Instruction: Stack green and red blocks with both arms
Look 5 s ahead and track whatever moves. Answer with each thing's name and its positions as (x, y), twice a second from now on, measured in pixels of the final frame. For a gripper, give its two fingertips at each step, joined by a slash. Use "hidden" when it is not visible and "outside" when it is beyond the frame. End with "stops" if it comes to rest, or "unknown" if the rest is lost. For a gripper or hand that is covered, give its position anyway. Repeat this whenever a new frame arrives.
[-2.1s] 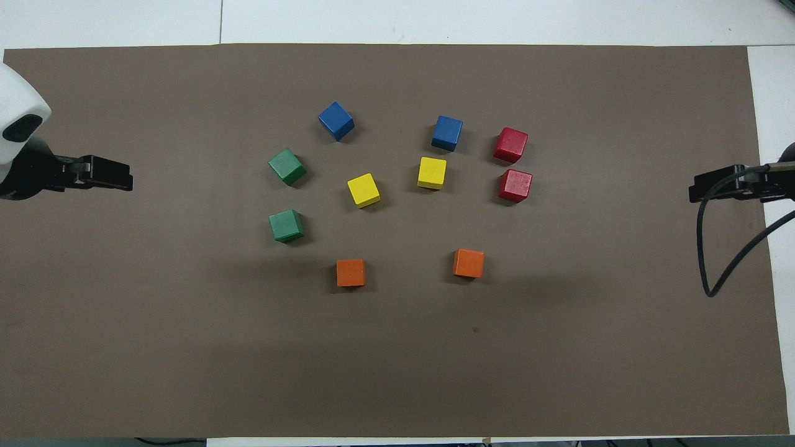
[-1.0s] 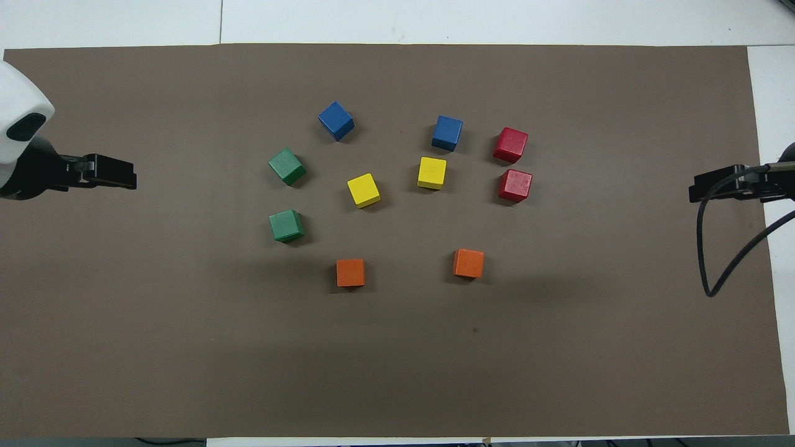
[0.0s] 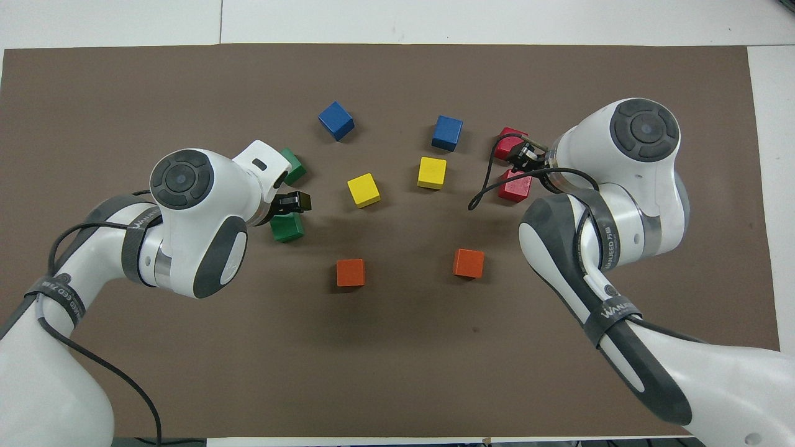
green block: (287, 226) (287, 226) (287, 226) (267, 221) (145, 196) (143, 196) (153, 196) stops
red block: (515, 186) (515, 186) (515, 186) (515, 186) (515, 186) (543, 183) (635, 202) (641, 202) (643, 200) (637, 198) (636, 197)
robot's left gripper: (297, 204)/(253, 211) (302, 206)/(260, 214) (305, 212)/(266, 223) (274, 208)/(249, 215) (156, 187)/(129, 189) (157, 190)/(132, 191) (164, 189)/(127, 190) (161, 160)/(115, 165) (274, 117)/(231, 137) (289, 124)/(252, 147) (299, 146)/(262, 168)
robot's right gripper: (557, 195)/(517, 169) (537, 197)/(499, 173) (535, 196)/(496, 176) (535, 195)/(495, 179) (525, 192)/(503, 183) (577, 189)/(552, 182) (646, 204)/(619, 201) (656, 204)/(630, 205) (653, 202)/(625, 203) (665, 194)/(620, 197) (622, 156)/(574, 151)

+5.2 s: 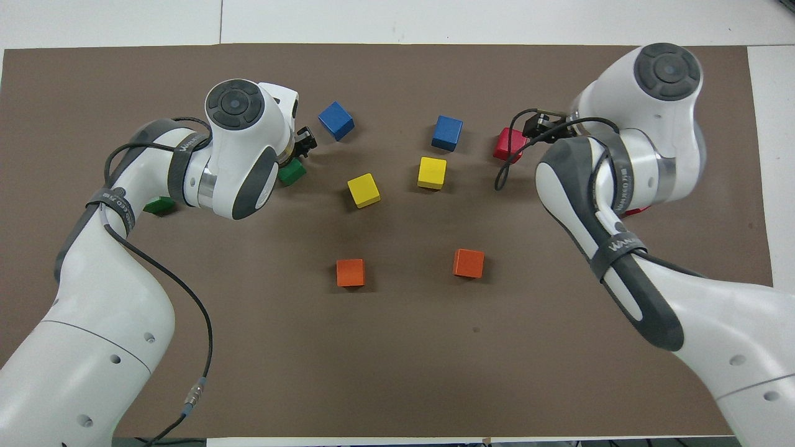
green block: (287, 166) (276, 171) (137, 177) (118, 182) (126, 185) (131, 188) (137, 191) stops
red block: (511, 145) hidden hidden hidden hidden (593, 169) (651, 196) (664, 201) (655, 196) (649, 193) (648, 192)
robot's left gripper: (302, 150)/(267, 170) (270, 159)/(245, 168) (117, 164)/(87, 167) (140, 175)/(112, 176) (140, 175)/(113, 178) (146, 179)/(120, 184) (148, 179)/(122, 184) (150, 182)/(124, 187) (157, 181)/(112, 190) (132, 177)/(79, 185) (72, 186)/(5, 197)
robot's right gripper: (585, 153)/(539, 142) (543, 139)/(502, 119) (534, 135)/(494, 117) (528, 152)/(489, 135) (519, 151)/(497, 141) (579, 159)/(552, 155) (669, 204)/(641, 211) (671, 196)/(646, 208) (661, 189)/(636, 200) (655, 188)/(631, 199) (654, 187)/(631, 199)

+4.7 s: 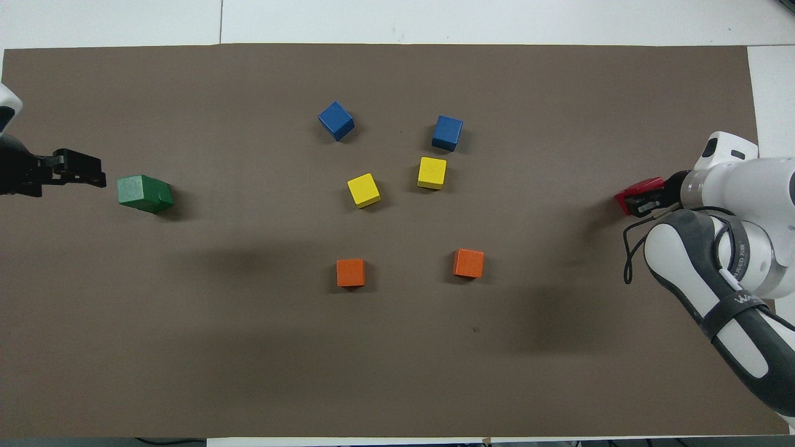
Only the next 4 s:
robot's left gripper: (101, 178)/(41, 188) (71, 184)/(4, 194) (97, 182)/(32, 189) (96, 188)/(30, 195) (94, 183)/(29, 190) (87, 182)/(20, 190) (92, 175)/(24, 176) (97, 177)/(30, 174) (111, 185)/(45, 180)
robot's right gripper: (653, 188)/(630, 199) (655, 186)/(631, 197) (656, 184)/(627, 197) (663, 179)/(622, 198) (716, 180)/(665, 183) (739, 202)/(680, 197) (763, 223)/(698, 220) (780, 213)/(711, 211) (777, 212)/(709, 211)

